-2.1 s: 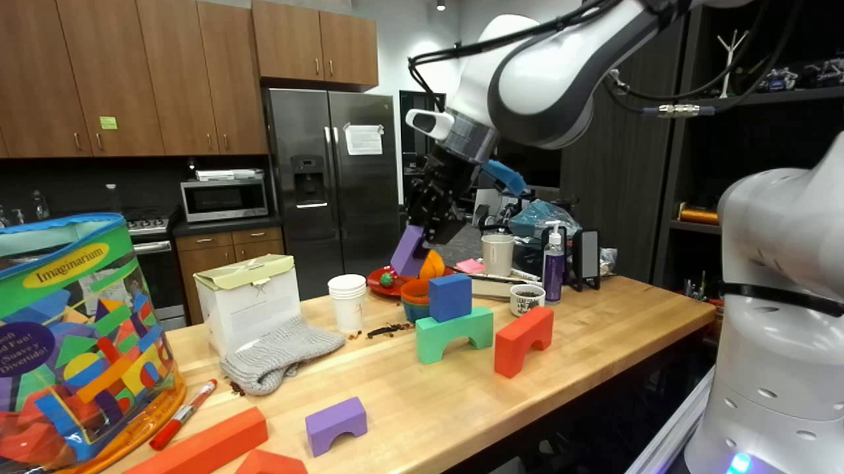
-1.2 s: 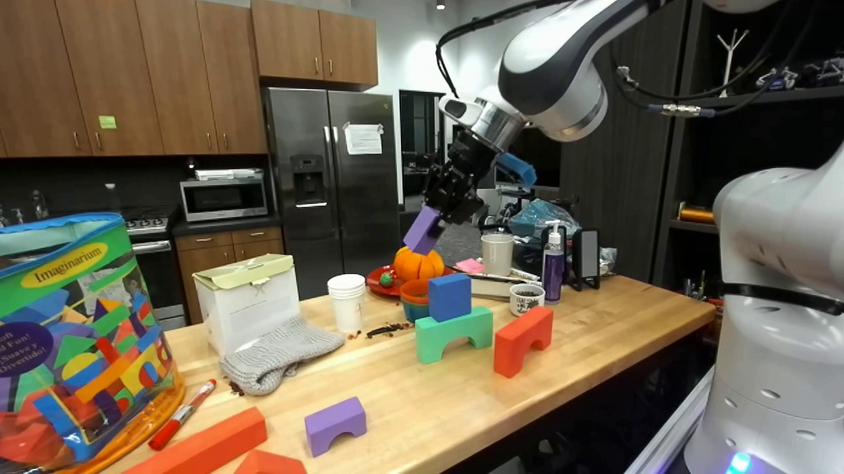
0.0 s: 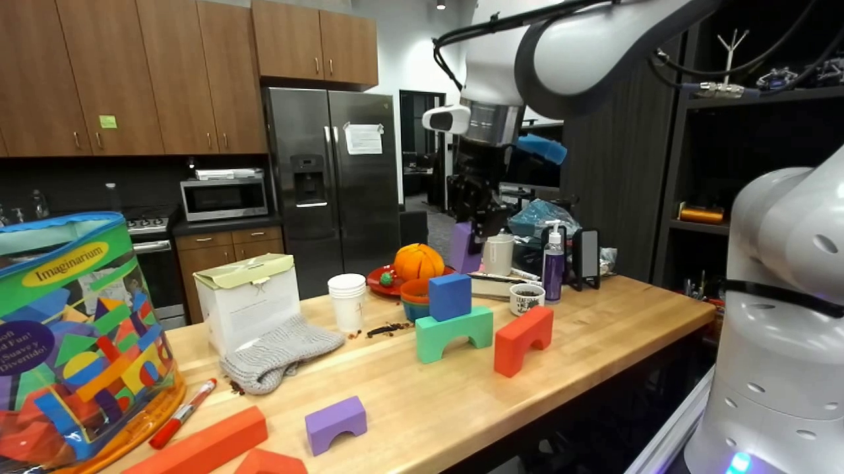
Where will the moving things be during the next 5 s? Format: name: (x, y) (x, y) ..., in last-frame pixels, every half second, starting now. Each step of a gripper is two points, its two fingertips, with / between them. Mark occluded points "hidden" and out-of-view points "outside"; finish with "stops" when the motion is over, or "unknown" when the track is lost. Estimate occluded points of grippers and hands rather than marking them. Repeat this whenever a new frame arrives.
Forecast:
purple rectangular foam block: (466, 248) (469, 238) (464, 235) (456, 240) (450, 246) (447, 250) (444, 254) (446, 256) stops
gripper: (460, 243)/(473, 254) (464, 234)/(476, 244) (460, 229)/(471, 238) (450, 236)/(461, 244) (441, 245)/(452, 252) (439, 249)/(450, 256) (438, 249)/(449, 256) (441, 254)/(452, 262) (447, 251)/(458, 259) stops

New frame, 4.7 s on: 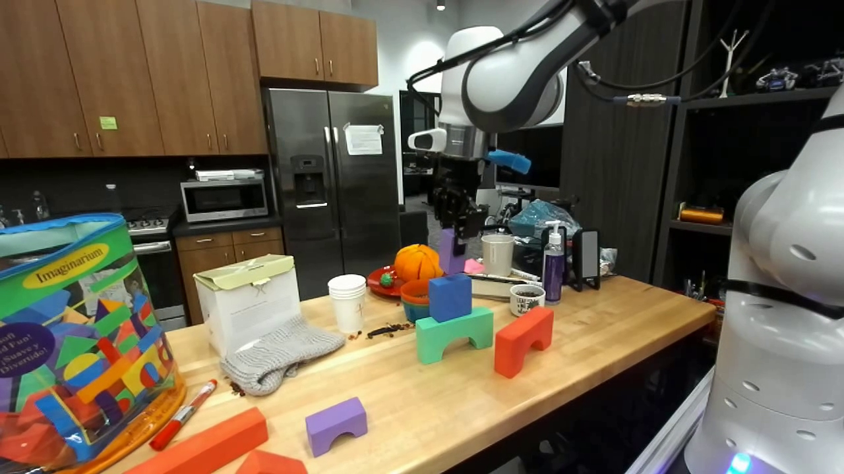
gripper: (447, 247)/(458, 255) (446, 248)/(457, 256) (444, 252)/(454, 260) (444, 251)/(454, 260) (443, 254)/(453, 263) (441, 251)/(456, 263) (437, 244)/(460, 261) (431, 241)/(454, 259) (418, 242)/(444, 262) (395, 265)/(428, 287) (384, 292)/(420, 314)

